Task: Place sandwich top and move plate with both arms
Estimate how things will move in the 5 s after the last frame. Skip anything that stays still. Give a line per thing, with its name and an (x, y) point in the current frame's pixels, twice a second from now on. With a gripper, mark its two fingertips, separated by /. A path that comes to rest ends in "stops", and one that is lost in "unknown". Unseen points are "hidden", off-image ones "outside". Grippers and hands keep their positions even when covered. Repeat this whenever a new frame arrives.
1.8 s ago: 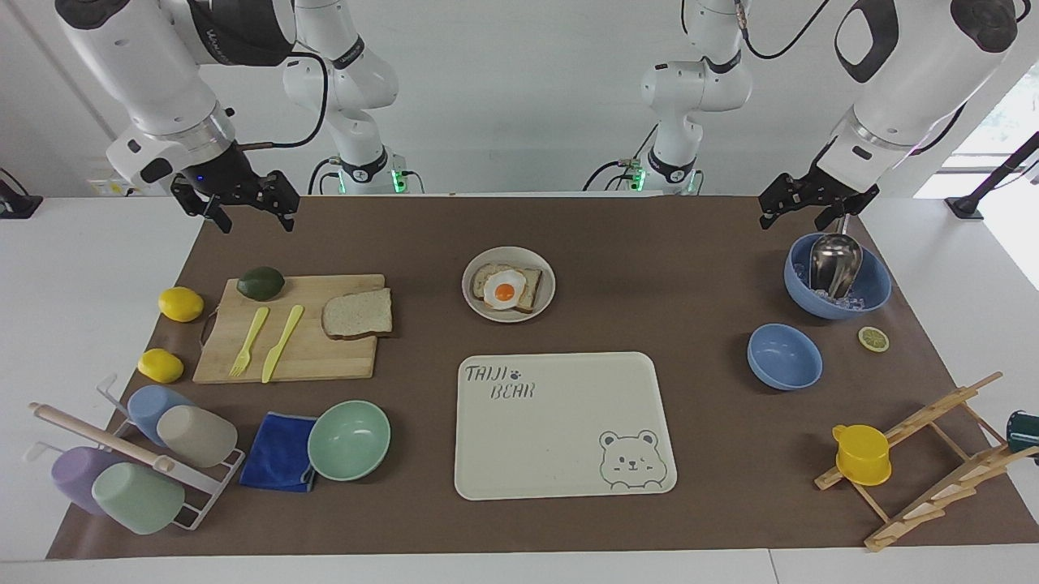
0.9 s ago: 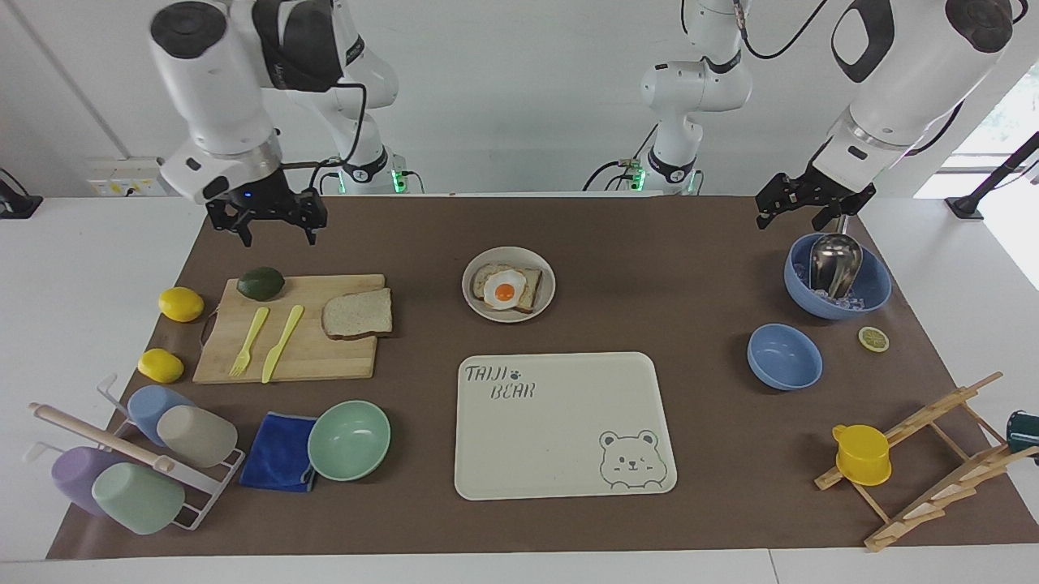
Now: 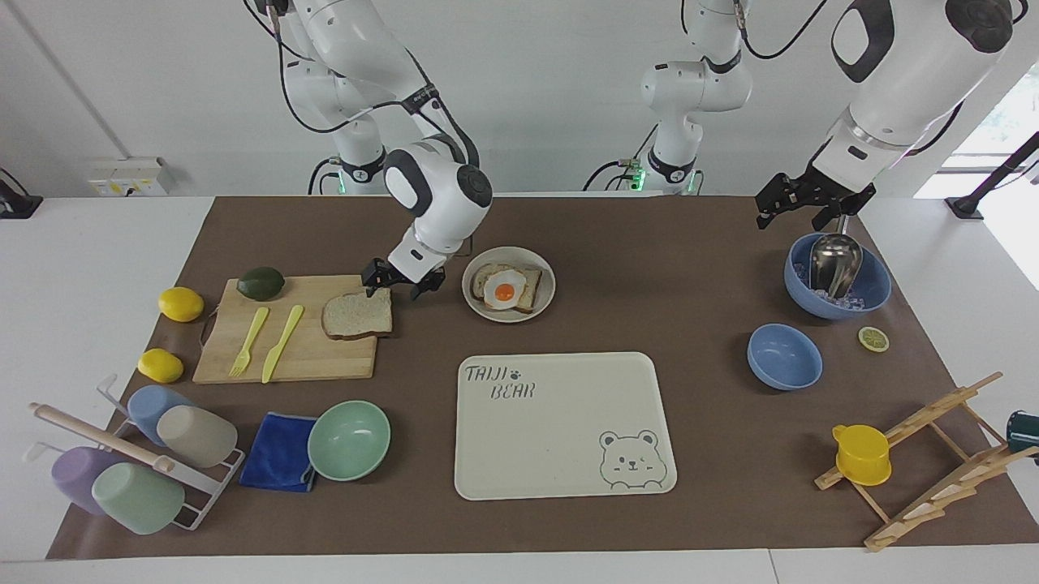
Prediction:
plain bread slice: (357, 313) (357, 313) (357, 313) (352, 315) (370, 275) (443, 242) (480, 266) (491, 280) (497, 285) stops
robot's left gripper: (764, 225)/(816, 226) (764, 225)/(816, 226) (764, 225)/(816, 226) (764, 225)/(816, 226) (764, 225)/(816, 226) (765, 225)/(816, 226) (766, 225)/(817, 226) (766, 225)/(817, 226) (767, 226)/(818, 226) (764, 230)/(814, 230) (719, 254)/(767, 252)
robot's right gripper: (369, 294)/(410, 297) (367, 299)/(405, 302) (359, 306)/(392, 309) (366, 311)/(380, 311) (373, 277)/(379, 278) (450, 212)/(455, 213) (487, 258)/(492, 258) (501, 269)/(506, 269) (514, 279)/(519, 279) (512, 276)/(547, 276) (472, 237)/(523, 242)

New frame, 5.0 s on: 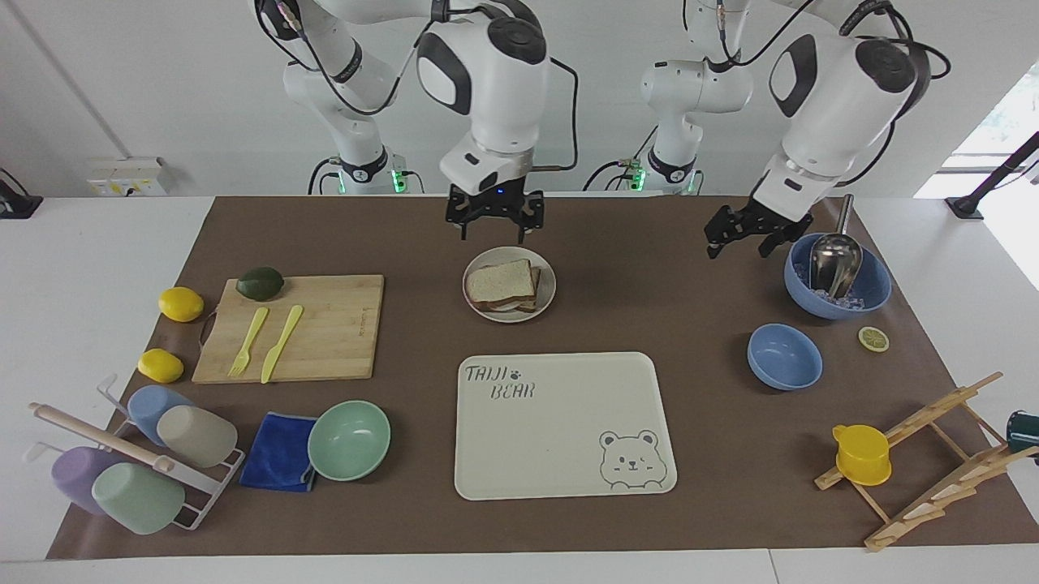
plain bread slice: (500, 284) (500, 284) (500, 284) (500, 284) (500, 284) (501, 284) (513, 292) (555, 330) (576, 386) (566, 423) (560, 418)
round white plate: (508, 284) (508, 284) (508, 284) (508, 284) (508, 284) (509, 284) (522, 291) (563, 327) (584, 382) (573, 418) (567, 414)
bread slice with fried egg: (507, 287) (507, 287) (507, 287) (507, 287) (507, 287) (508, 287) (521, 295) (562, 333) (582, 387) (572, 423) (565, 419)
robot's left gripper: (713, 255)/(761, 254) (588, 277)/(631, 279) (544, 278)/(580, 282) (547, 285)/(571, 286) (545, 285)/(563, 287) (549, 284)/(551, 285) (556, 285)/(558, 285) (617, 307)/(618, 307) (638, 380)/(640, 380) (619, 399)/(621, 398) (610, 397)/(619, 395)
robot's right gripper: (465, 237)/(516, 241) (284, 241)/(343, 241) (264, 264)/(317, 268) (280, 245)/(332, 249) (269, 242)/(321, 247) (258, 252)/(309, 258) (243, 249)/(295, 255) (230, 239)/(284, 241) (230, 238)/(284, 241) (219, 242)/(274, 243) (218, 242)/(273, 243)

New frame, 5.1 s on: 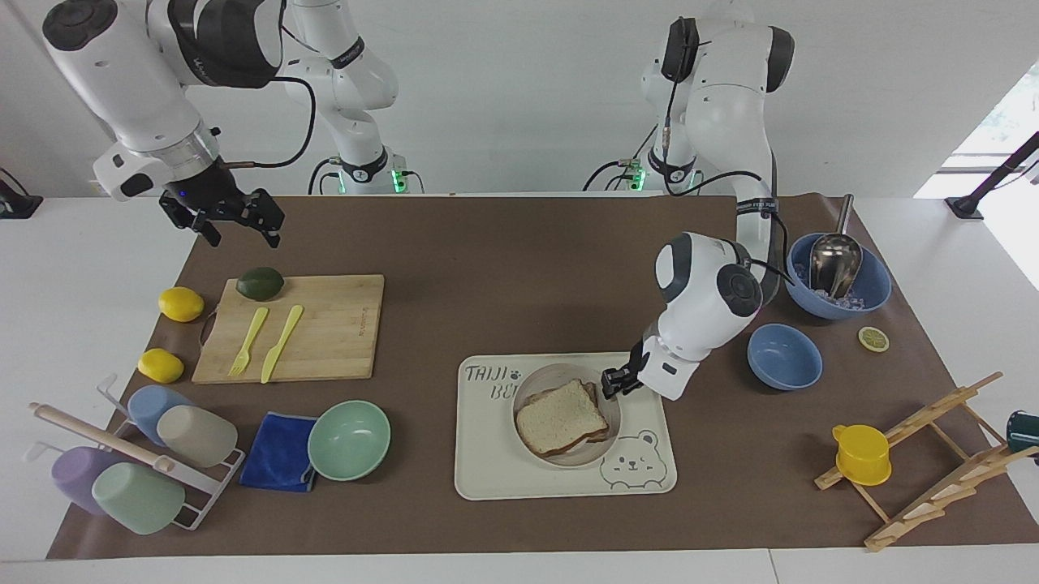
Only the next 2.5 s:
robot's left gripper: (607, 397)/(622, 393) (656, 391)/(694, 380) (754, 334)/(797, 322) (786, 232)/(834, 227) (752, 237)/(801, 234) (765, 225)/(816, 223)

